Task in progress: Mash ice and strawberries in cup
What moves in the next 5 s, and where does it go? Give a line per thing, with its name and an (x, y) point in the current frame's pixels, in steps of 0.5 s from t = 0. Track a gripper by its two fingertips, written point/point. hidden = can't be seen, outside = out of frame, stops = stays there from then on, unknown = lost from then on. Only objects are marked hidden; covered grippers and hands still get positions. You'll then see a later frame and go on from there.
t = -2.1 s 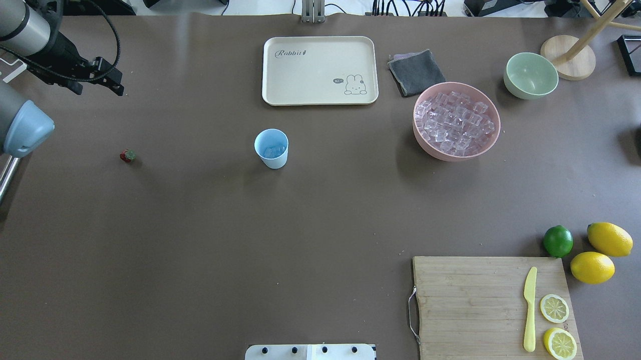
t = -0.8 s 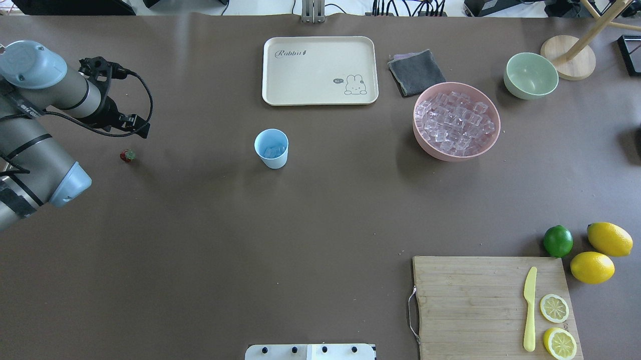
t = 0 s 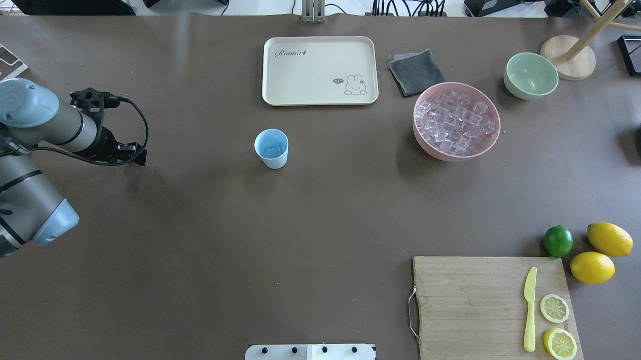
robot's left gripper: (115, 160)/(142, 161) (125, 165)/(148, 167) (117, 158)/(141, 161) (117, 158)/(135, 161) (122, 151)/(134, 153) (145, 127)/(158, 128) (191, 115)/(204, 114) (224, 118)/(238, 116) (254, 128)/(268, 126) (262, 135)/(276, 133) (260, 143)/(283, 139)

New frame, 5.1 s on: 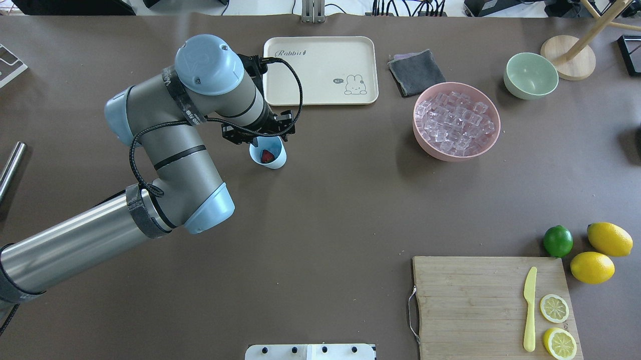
red strawberry: (267, 156) (279, 149) stops
steel muddler with black tip: (6, 181) (6, 181) (6, 181) (6, 181) (6, 181) (6, 181) (6, 181) (8, 177) (33, 144) (103, 73) (207, 48)
robot's left gripper: (259, 143)/(284, 139) (221, 134)/(259, 127) (119, 127)/(157, 127) (6, 130)/(43, 136) outside/(17, 148) outside/(20, 159) outside/(19, 168) (8, 163)/(18, 165) (34, 132)/(44, 135) (109, 52)/(119, 54) (208, 21)/(218, 22)

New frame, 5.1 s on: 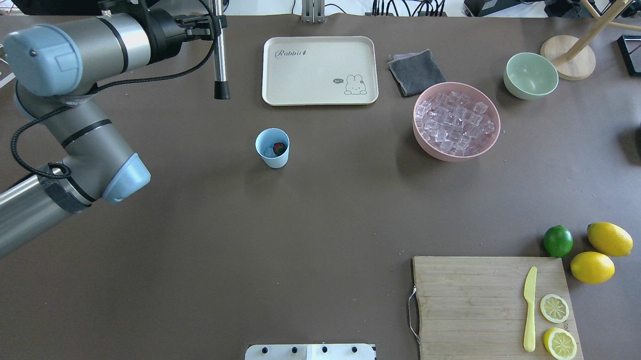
steel muddler with black tip: (219, 45) (236, 65) (253, 85) (262, 102) (263, 110) (262, 112) (262, 111) (264, 106) (265, 106) (265, 95) (232, 81)
robot's left gripper: (215, 20)/(226, 21) (257, 40)/(268, 41) (256, 70)/(268, 72) (254, 82)/(265, 83) (255, 94)/(267, 95) (255, 91)/(267, 93) (253, 98)/(265, 99) (259, 78)/(271, 79) (257, 89)/(269, 91) (261, 78)/(273, 80) (249, 54)/(259, 53)

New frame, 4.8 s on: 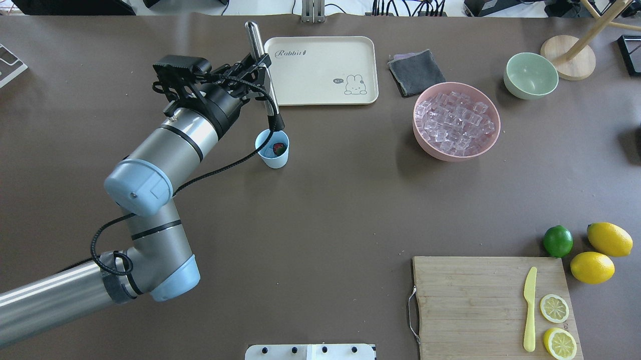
steel muddler with black tip: (264, 77) (189, 86) (112, 99) (23, 145) (26, 165) (37, 171) stops
robot's left gripper: (257, 57)/(268, 58) (222, 67)/(232, 63) (106, 80)/(115, 75) (26, 127)/(36, 125) (25, 150)/(36, 149) (12, 145)/(43, 142) outside/(11, 83) outside outside outside outside

